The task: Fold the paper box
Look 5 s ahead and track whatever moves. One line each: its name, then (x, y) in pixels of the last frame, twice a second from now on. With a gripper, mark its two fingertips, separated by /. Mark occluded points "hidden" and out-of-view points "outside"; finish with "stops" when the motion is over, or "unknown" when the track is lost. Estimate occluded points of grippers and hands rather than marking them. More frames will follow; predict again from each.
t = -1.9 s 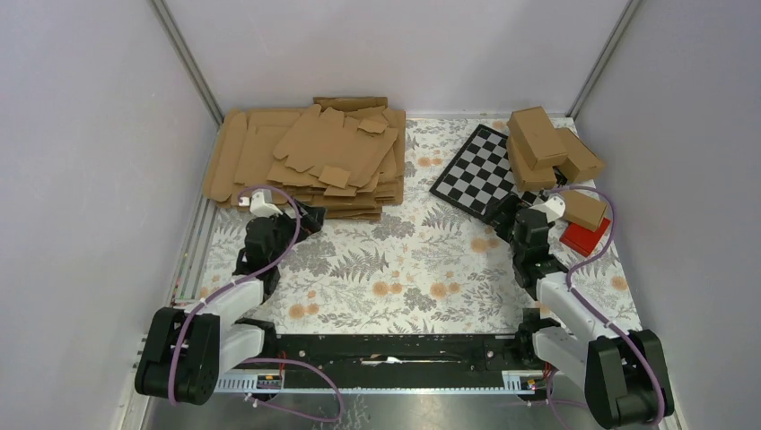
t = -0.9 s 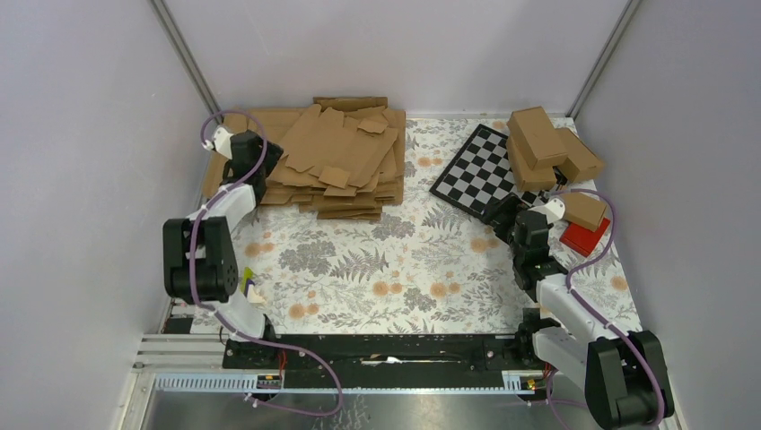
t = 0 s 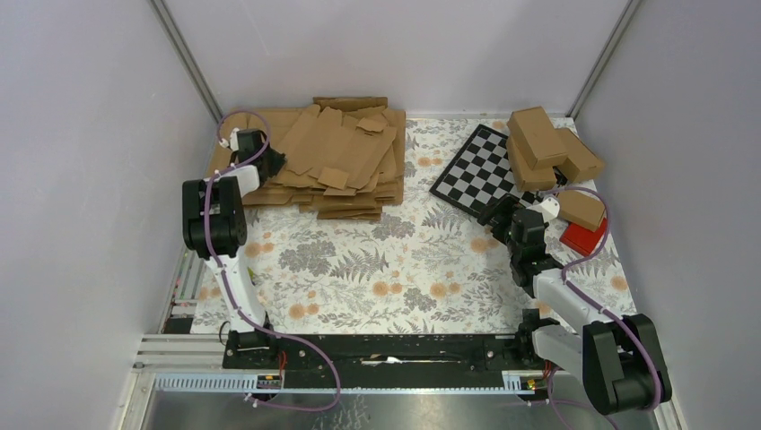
brown cardboard box blank: (338, 148) (342, 137) (360, 158) (376, 196) (383, 210) (383, 210) (387, 209) (390, 211) (397, 218) stops
robot's left gripper: (283, 160)/(284, 160) (296, 132)/(296, 132) (317, 176)/(318, 176) (342, 235)/(345, 233) (313, 234)/(341, 221) (303, 225)/(325, 208) (337, 216)/(337, 216) (348, 213)/(349, 213) (355, 219)/(355, 219) (348, 224)/(361, 224) (331, 230)/(354, 226)
robot's right gripper: (484, 208)/(508, 224) (484, 206)/(508, 223) (472, 203)/(497, 215) (452, 205)/(475, 214) (455, 204)/(479, 213) (440, 208)/(462, 217) (434, 213)/(456, 222) (441, 206)/(462, 214) (436, 216)/(452, 223) (441, 214)/(441, 214) (447, 209)/(447, 209)

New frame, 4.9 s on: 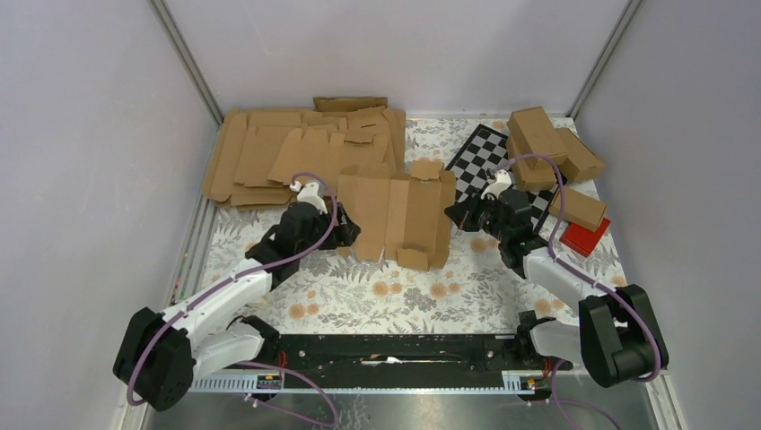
robot's left gripper: (336, 230)/(358, 227) (321, 222)/(347, 215) (355, 217)/(355, 217) (363, 221)/(363, 221) stops
robot's right gripper: (447, 209)/(447, 209) (447, 210)/(447, 210) (446, 211)/(447, 211) (435, 215)/(450, 216) (423, 231)/(445, 229) (413, 246)/(440, 239) (406, 248)/(430, 238) (415, 241)/(444, 234) (423, 239)/(452, 235) (403, 240)/(428, 234) (399, 253)/(424, 244)

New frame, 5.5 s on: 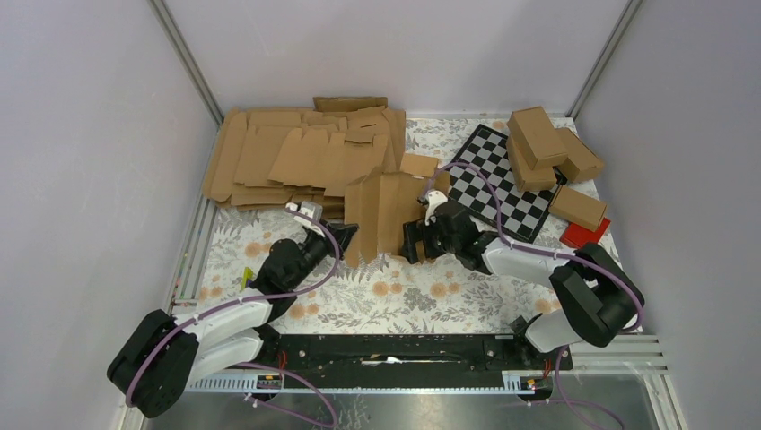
brown cardboard box blank: (395, 214) (395, 213) (399, 214) (404, 218) (409, 223) (409, 222) (407, 219) (404, 215) (405, 214) (411, 217) (411, 219)
robot's left gripper: (357, 224)/(357, 224) (358, 224)/(358, 224) (370, 229)/(370, 229) (373, 229)/(373, 229) (380, 234)/(380, 234) (377, 231)/(378, 231) (369, 225)/(377, 230) (361, 208)/(361, 208) (363, 215)/(363, 215) (370, 219)/(370, 219) (370, 219)/(371, 219)
robot's right gripper: (402, 251)/(427, 241) (406, 253)/(434, 242) (407, 252)/(435, 241) (407, 250)/(435, 239) (429, 230)/(454, 228) (442, 215)/(458, 214) (451, 206)/(451, 206) (442, 203)/(442, 203) (432, 227)/(462, 218) (440, 220)/(470, 215) (432, 234)/(459, 228)

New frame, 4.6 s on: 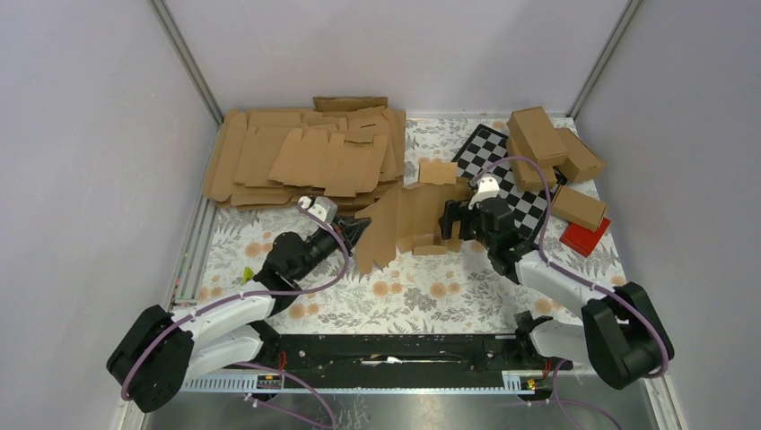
brown cardboard box blank: (413, 219) (410, 220) (406, 223) (406, 226) (410, 229) (413, 231) (413, 227) (410, 221) (398, 219) (386, 217) (407, 215)
robot's left gripper: (370, 218)/(370, 218) (371, 220)/(371, 220) (372, 220)/(372, 220) (373, 219)/(373, 219) (374, 223)/(374, 223) (370, 224)/(370, 224) (368, 223)/(368, 223) (366, 223)/(366, 223) (364, 224)/(364, 225) (367, 222)/(367, 222) (390, 213)/(390, 213)
robot's right gripper: (440, 220)/(469, 215) (426, 237)/(453, 229) (416, 256)/(442, 243) (413, 256)/(440, 241) (414, 247)/(440, 237) (434, 247)/(459, 247) (447, 251)/(463, 253) (446, 240)/(470, 243) (447, 228)/(472, 235) (443, 220)/(466, 223) (449, 211)/(470, 217)

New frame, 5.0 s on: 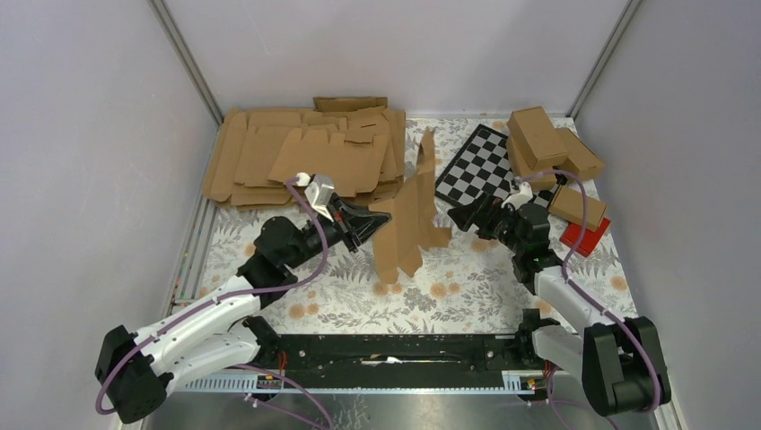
brown cardboard box blank: (409, 215) (413, 217) (423, 209) (420, 220) (417, 220) (408, 212) (412, 210) (419, 217) (428, 214) (437, 209) (442, 212)
robot's left gripper: (391, 214)/(391, 214) (390, 212)/(390, 212) (388, 205)/(388, 205) (386, 200)/(387, 200) (379, 186)/(379, 186) (368, 181)/(368, 181) (361, 181)/(361, 181) (365, 198)/(365, 198) (383, 200)/(384, 200) (416, 197)/(417, 198) (427, 229)/(427, 229)
robot's right gripper: (450, 210)/(470, 216) (453, 222)/(471, 226) (445, 211)/(456, 212) (446, 209)/(449, 208) (453, 214)/(454, 214) (458, 216)/(458, 216) (463, 224)/(463, 224) (473, 231)/(473, 231) (484, 238)/(484, 238) (468, 236)/(468, 236) (457, 239)/(462, 241)

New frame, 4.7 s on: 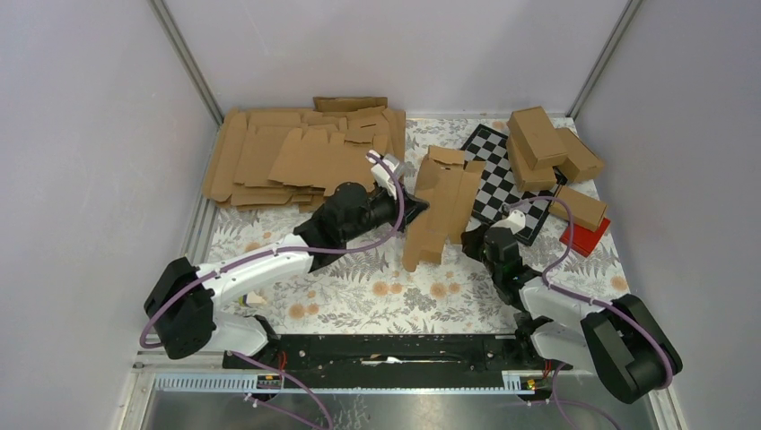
brown cardboard box blank: (441, 205) (443, 217) (439, 222) (436, 223) (436, 222) (433, 226) (428, 228) (425, 223) (437, 230) (429, 222) (407, 201)
robot's left gripper: (428, 204)/(429, 204) (422, 229)/(422, 229) (413, 224)/(413, 224) (408, 229)/(409, 229) (412, 237)/(412, 237) (412, 249)/(413, 249) (380, 236)/(397, 246) (390, 231)/(398, 236) (395, 233)/(395, 233) (382, 225)/(382, 225) (364, 220)/(365, 220)
robot's right gripper: (464, 234)/(465, 234) (451, 238)/(462, 240) (454, 233)/(483, 237) (452, 230)/(463, 231) (458, 217)/(468, 219) (454, 231)/(467, 233) (462, 230)/(473, 232) (461, 227)/(472, 228) (455, 230)/(470, 231) (449, 232)/(477, 234) (444, 209)/(470, 213)

